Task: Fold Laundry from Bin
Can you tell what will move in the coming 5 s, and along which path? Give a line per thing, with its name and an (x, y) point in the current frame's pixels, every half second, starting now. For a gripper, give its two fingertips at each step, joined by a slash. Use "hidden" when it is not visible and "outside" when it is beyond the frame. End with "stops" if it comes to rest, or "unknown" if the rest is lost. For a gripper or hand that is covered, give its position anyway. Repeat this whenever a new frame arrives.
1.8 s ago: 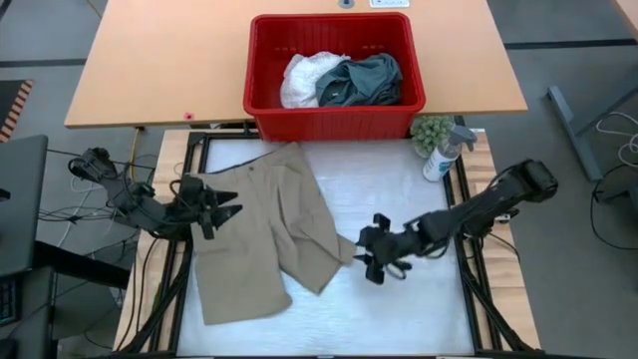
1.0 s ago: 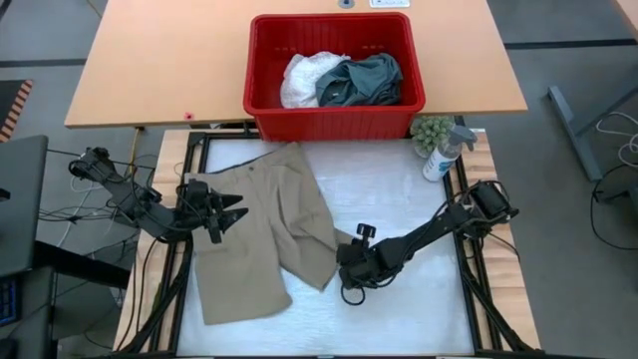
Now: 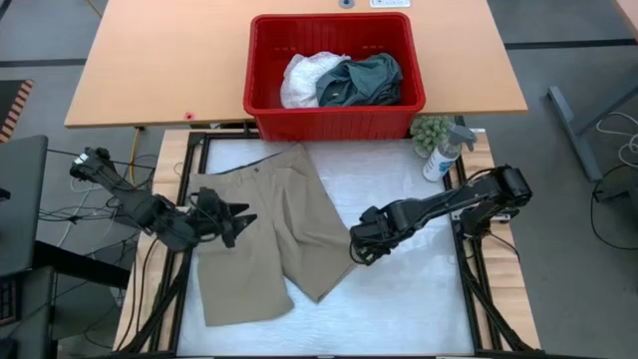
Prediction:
khaki shorts: (272, 232) (272, 232) (272, 232) (272, 232) (285, 231) (298, 230) (298, 230) (300, 233) (310, 244) (316, 250) (314, 251)
robot's left gripper: (251, 206)/(258, 216) (259, 216)/(267, 225) (259, 216)/(267, 225) (259, 217)/(267, 225) (259, 216)/(267, 225) (259, 218)/(267, 227) (240, 218)/(252, 225) (240, 240)/(246, 243) (286, 281)/(286, 282) (293, 212)/(293, 212) (285, 202)/(285, 202)
robot's right gripper: (373, 248)/(384, 239) (323, 202)/(333, 194) (320, 198)/(329, 192) (319, 199)/(325, 194) (331, 194)/(332, 193) (345, 183)/(349, 179) (353, 191)/(360, 183) (346, 244)/(350, 237) (364, 261)/(364, 260) (359, 260)/(360, 259) (363, 267)/(363, 266)

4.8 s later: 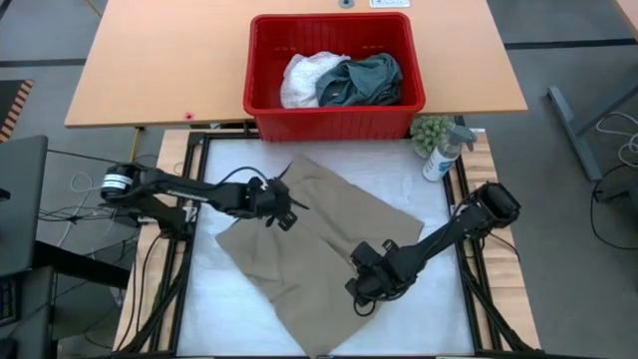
robot's left gripper: (285, 201)/(285, 201) (273, 206)/(273, 206) (260, 218)/(260, 218) (267, 223)/(267, 223) (279, 222)/(279, 222) (276, 237)/(276, 237) (279, 237)/(279, 237) (275, 230)/(275, 230) (278, 223)/(278, 223) (269, 234)/(269, 234) (271, 226)/(271, 226)
robot's right gripper: (361, 264)/(362, 263) (364, 267)/(364, 266) (364, 255)/(365, 255) (363, 235)/(364, 234) (358, 207)/(359, 207) (365, 259)/(365, 259) (373, 251)/(373, 251) (380, 214)/(380, 214) (387, 222)/(387, 222) (385, 239)/(386, 238) (382, 242)/(383, 242)

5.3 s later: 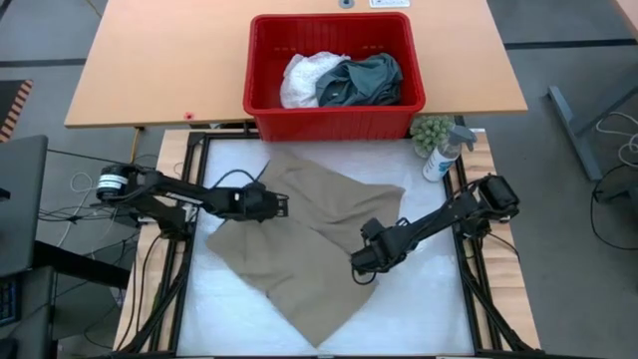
khaki shorts: (305, 242) (303, 242) (303, 242) (301, 241) (298, 239) (306, 240) (322, 242) (328, 243) stops
robot's left gripper: (278, 210)/(278, 210) (289, 169)/(289, 169) (285, 171)/(285, 171) (261, 176)/(261, 176) (261, 179)/(261, 179) (243, 175)/(243, 175) (249, 208)/(249, 208) (237, 304)/(232, 311) (253, 306)/(242, 325) (259, 302)/(252, 322) (266, 302)/(259, 320)
robot's right gripper: (382, 241)/(383, 241) (384, 254)/(384, 254) (388, 272)/(388, 272) (379, 268)/(379, 267) (343, 285)/(343, 285) (338, 299)/(338, 299) (377, 278)/(378, 277) (382, 300)/(384, 294) (375, 325)/(377, 305) stops

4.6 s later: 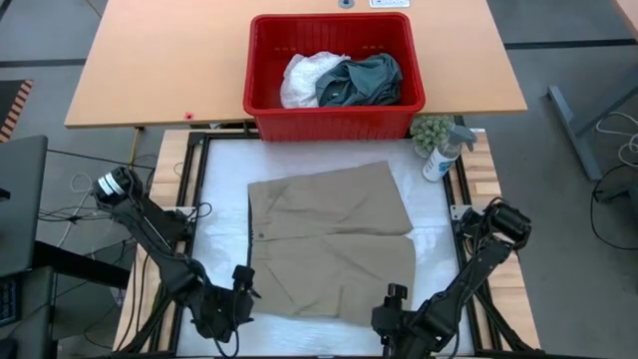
khaki shorts: (328, 243) (328, 243) (329, 243) (329, 242) (331, 240) (331, 241) (331, 241) (331, 241) (328, 244) (324, 241) (321, 221)
robot's left gripper: (261, 300)/(255, 320) (266, 300)/(260, 318) (261, 294)/(258, 312) (258, 292)/(255, 310) (256, 297)/(255, 304) (255, 301)/(255, 301) (255, 301)/(255, 302) (255, 302)/(255, 302) (254, 308)/(254, 308) (256, 290)/(256, 290) (255, 257)/(255, 257)
robot's right gripper: (374, 330)/(376, 311) (374, 327)/(376, 308) (374, 325)/(376, 306) (379, 322)/(382, 305) (388, 313)/(388, 312) (384, 314)/(385, 311) (392, 331)/(395, 311) (396, 319)/(399, 308) (395, 315)/(395, 314) (387, 280)/(387, 280) (368, 228)/(368, 228)

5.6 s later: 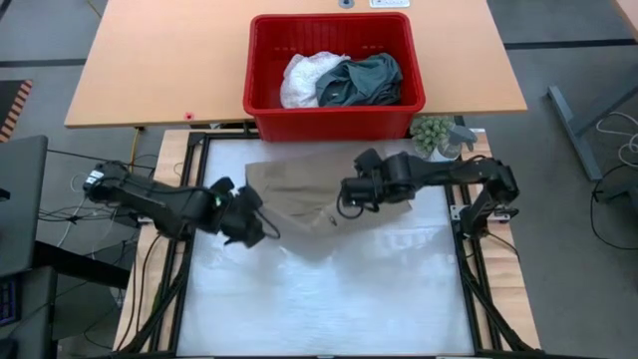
khaki shorts: (323, 190) (326, 179) (325, 175) (323, 174) stops
robot's left gripper: (255, 207)/(255, 207) (259, 172)/(259, 172) (260, 162)/(260, 162) (255, 154)/(255, 154) (254, 156)/(254, 156) (257, 149)/(263, 153) (278, 161)/(284, 169) (294, 182)/(295, 192) (296, 172)/(297, 182) (298, 175)/(298, 184) (299, 180)/(300, 189)
robot's right gripper: (372, 172)/(373, 172) (380, 145)/(381, 145) (376, 143)/(376, 143) (378, 141)/(378, 141) (377, 141)/(377, 141) (374, 143)/(379, 138) (361, 175)/(364, 167) (342, 236)/(343, 221) (335, 225)/(338, 210) (331, 217)/(335, 203) (333, 213)/(336, 203)

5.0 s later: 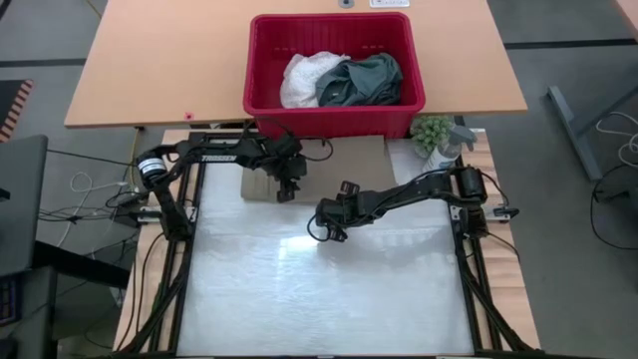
robot's left gripper: (299, 180)/(300, 189) (300, 176)/(300, 185) (298, 179)/(299, 187) (298, 179)/(298, 188) (298, 178)/(299, 187) (298, 178)/(299, 187) (299, 178)/(299, 187) (300, 176)/(300, 185) (296, 171)/(297, 180) (292, 174)/(293, 182) (286, 177)/(287, 186)
robot's right gripper: (333, 213)/(336, 203) (334, 214)/(334, 214) (334, 222)/(336, 217) (333, 222)/(337, 211) (330, 212)/(333, 202) (331, 212)/(334, 203) (335, 210)/(337, 204) (335, 213)/(335, 213) (335, 226)/(335, 226) (334, 241)/(333, 238) (352, 218)/(353, 215)

